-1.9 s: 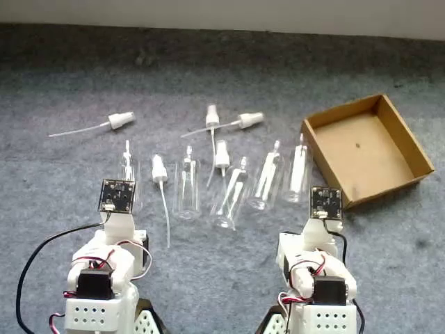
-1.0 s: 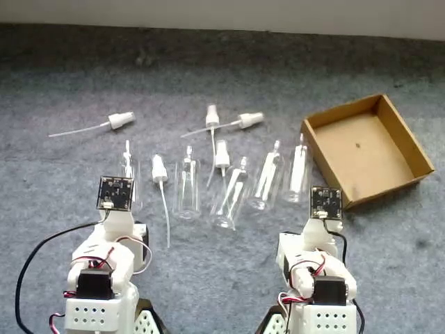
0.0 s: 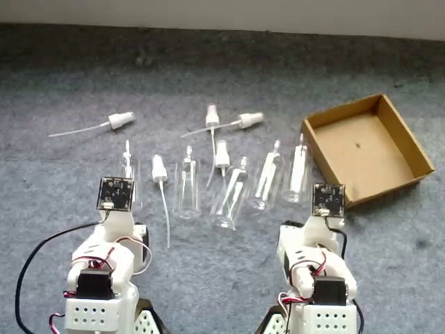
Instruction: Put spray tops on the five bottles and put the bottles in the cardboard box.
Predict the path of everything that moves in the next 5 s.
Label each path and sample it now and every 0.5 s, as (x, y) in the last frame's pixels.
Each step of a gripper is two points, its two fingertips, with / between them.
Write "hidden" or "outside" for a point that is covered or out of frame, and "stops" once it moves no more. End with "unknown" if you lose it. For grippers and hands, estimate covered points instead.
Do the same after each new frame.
clear plastic bottle: (298, 172) (298, 172) (298, 172) (298, 172) (298, 172) (298, 172) (295, 174) (291, 176) (292, 185) (295, 194) (295, 208)
right gripper: (305, 223)/(312, 224) (318, 213)/(326, 214) (331, 202)/(341, 203) (334, 191)/(350, 193) (293, 177)/(321, 175) (284, 168)/(316, 169) (280, 167)/(312, 171) (279, 172)/(308, 175) (282, 188)/(310, 189) (286, 207)/(313, 206) (286, 226)/(314, 222)

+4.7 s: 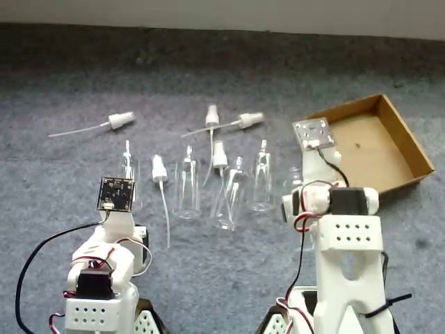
clear plastic bottle: (296, 198) (294, 215) (293, 225) hidden hidden (296, 242) (296, 242) (296, 242) (296, 242) (301, 234) (315, 213)
right gripper: (287, 215)/(314, 213) (285, 233)/(313, 228) (285, 245)/(312, 238) (285, 245)/(311, 237) (284, 240)/(310, 233) (284, 235)/(310, 228) (284, 239)/(310, 232) (284, 242)/(310, 234) (284, 240)/(310, 233) (289, 230)/(316, 224) (301, 206)/(332, 201)

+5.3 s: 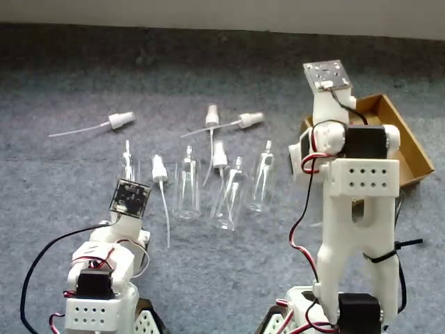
clear plastic bottle: (324, 200) (320, 167) (308, 186) (297, 189) (291, 185) (288, 186) stops
left gripper: (123, 231)/(130, 233) (120, 227)/(126, 231) (118, 212)/(124, 217) (115, 190)/(123, 196) (119, 182)/(133, 189) (132, 174)/(154, 181) (141, 170)/(165, 175) (146, 169)/(170, 173) (146, 172)/(167, 177) (147, 175)/(165, 179) (151, 174)/(166, 178)
right gripper: (309, 192)/(342, 188) (296, 157)/(343, 150) (287, 179)/(330, 173) (275, 178)/(316, 173) (271, 175)/(310, 171) (268, 176)/(306, 172) (268, 179)/(306, 175) stops

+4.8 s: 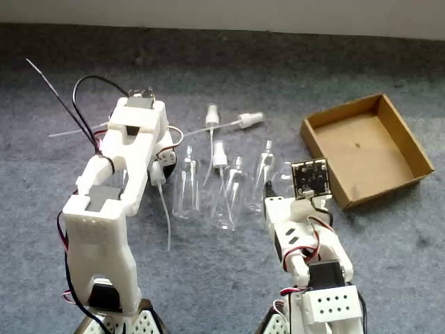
clear plastic bottle: (286, 189) (286, 189) (286, 189) (266, 175) (246, 177) stops
white spray top with tube: (161, 191) (163, 190) (163, 155) hidden (188, 89) (226, 109) (220, 115) (237, 109) (235, 109) (232, 109) (232, 118)
left gripper: (149, 175)/(165, 179) (154, 173)/(169, 176) (153, 136)/(170, 140) (176, 101)/(194, 99) (174, 64)/(198, 61) (207, 78)/(244, 77) (202, 83)/(237, 96) (224, 75)/(258, 86) (221, 79)/(254, 88) (219, 83)/(250, 91) (218, 96)/(249, 102)
right gripper: (268, 181)/(305, 176) (268, 181)/(305, 176) (268, 180)/(305, 175) (245, 164)/(275, 153) (223, 167)/(253, 154) stops

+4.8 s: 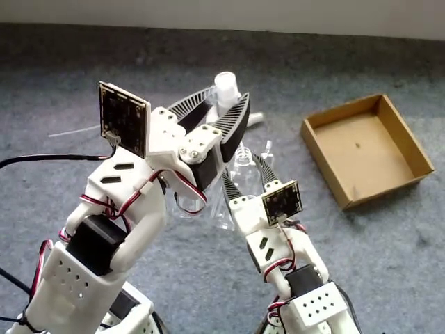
clear plastic bottle: (246, 177) (246, 177) (246, 178) (246, 178) (247, 179) (250, 178) (252, 177) (252, 177) (264, 175) (307, 166) (344, 153)
white spray top with tube: (231, 109) (235, 136) (237, 144) (239, 150) (242, 159) (246, 160) (249, 161) (250, 163) (263, 159) (309, 146) (350, 131)
left gripper: (217, 86)/(248, 93) (220, 116)/(249, 121) (223, 126)/(250, 132) (226, 133)/(251, 139) (227, 143)/(256, 149) (228, 148)/(264, 160) (225, 154)/(267, 173) (202, 164)/(238, 181) (163, 175)/(176, 177) (141, 192)/(151, 193) (126, 210)/(134, 209)
right gripper: (223, 167)/(253, 154) (223, 167)/(252, 154) (223, 168)/(252, 154) (224, 169)/(252, 155) (226, 168)/(255, 156) (229, 166)/(258, 153) (231, 165)/(261, 152) (232, 165)/(261, 152) (244, 162)/(274, 151) (288, 149)/(323, 146) (327, 134)/(365, 137)

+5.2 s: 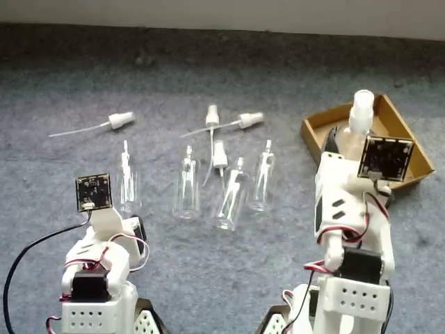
clear plastic bottle: (352, 145) (354, 130) (371, 115) (384, 96) (385, 93) (383, 96) (381, 100) (383, 101) stops
white spray top with tube: (358, 123) (360, 111) (378, 97) (390, 77) (390, 75) (388, 81) (386, 85) (389, 87) stops
right gripper: (334, 127)/(372, 131) (336, 106)/(375, 110) (355, 100)/(389, 106) (369, 85)/(399, 93) (371, 81)/(400, 88) (371, 78)/(400, 85) (369, 83)/(399, 90) (371, 85)/(400, 95) (373, 86)/(401, 97) stops

